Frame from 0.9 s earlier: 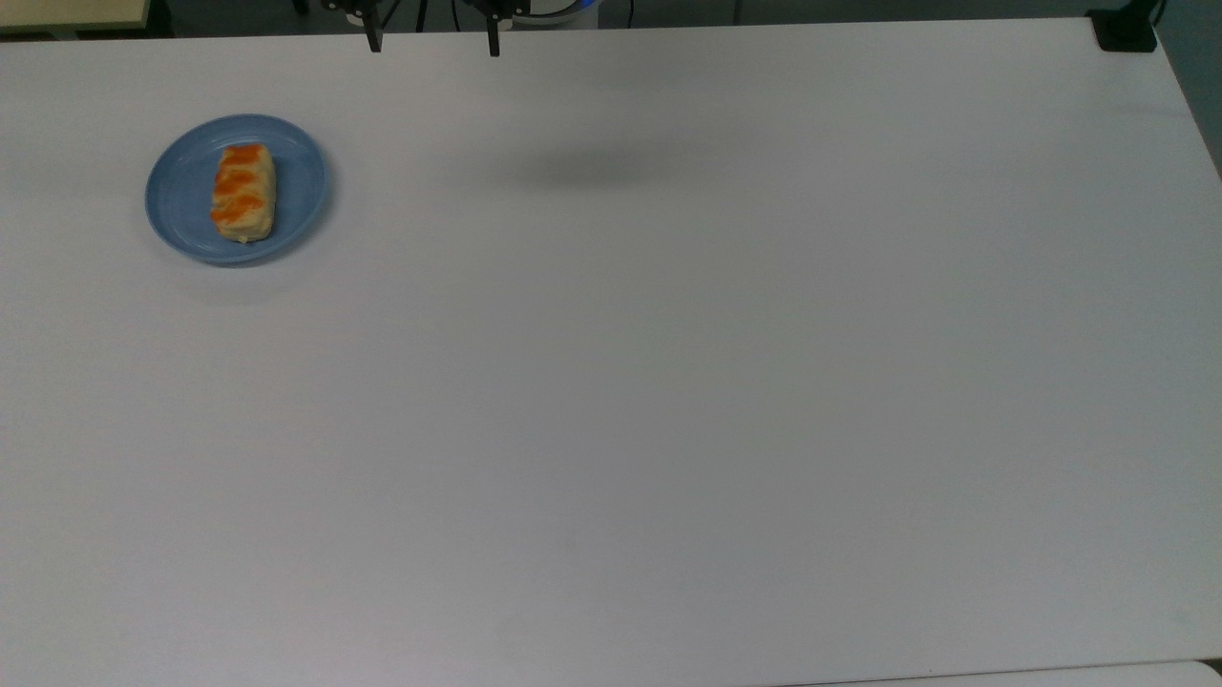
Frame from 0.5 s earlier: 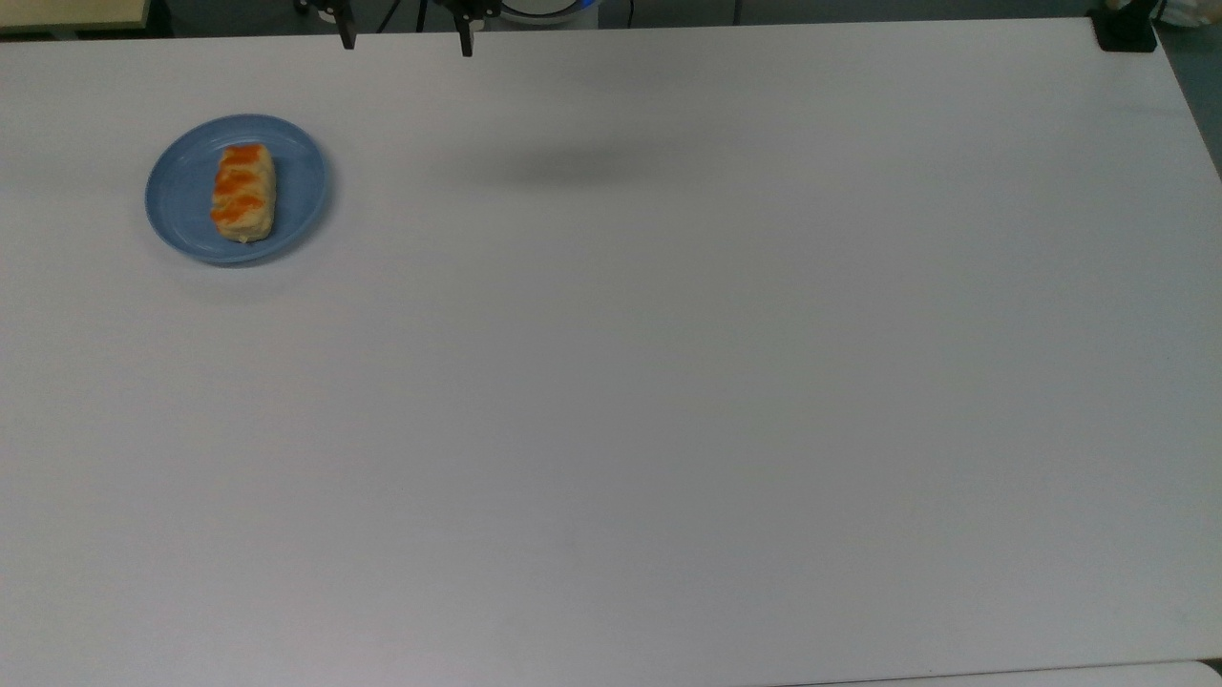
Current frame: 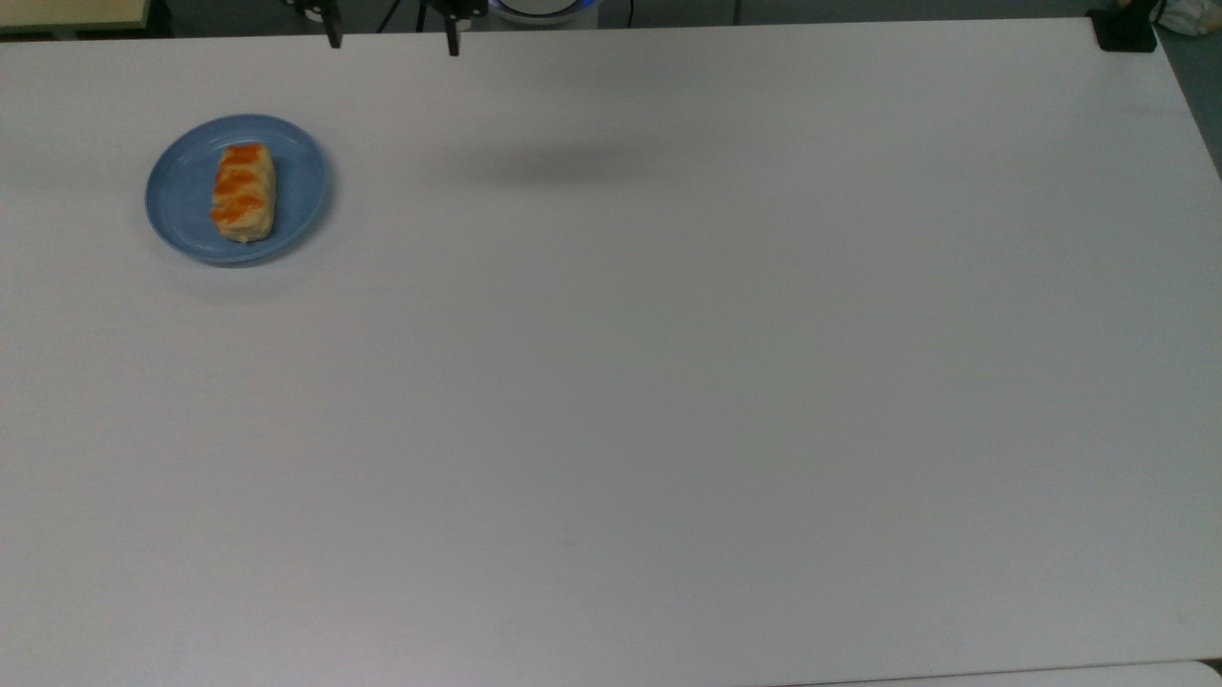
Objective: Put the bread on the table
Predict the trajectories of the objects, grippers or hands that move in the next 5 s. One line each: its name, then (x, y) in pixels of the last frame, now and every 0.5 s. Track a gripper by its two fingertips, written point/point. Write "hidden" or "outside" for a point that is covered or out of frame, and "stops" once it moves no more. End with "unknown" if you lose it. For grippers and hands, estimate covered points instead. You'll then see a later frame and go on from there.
golden bread roll: (242, 193) (242, 193) (242, 193) (242, 193) (235, 193) (240, 184) (318, 183) (453, 218) (473, 224) (483, 227) (483, 227)
black robot gripper: (336, 48)/(454, 55) (158, 49)/(266, 57) (173, 144)/(267, 144) (192, 189)/(278, 189) (204, 193)/(264, 195) (211, 181)/(267, 183) (288, 176)/(343, 178) (424, 210)/(479, 211) (432, 201)/(516, 204) (446, 161)/(552, 165) (428, 93)/(546, 103)

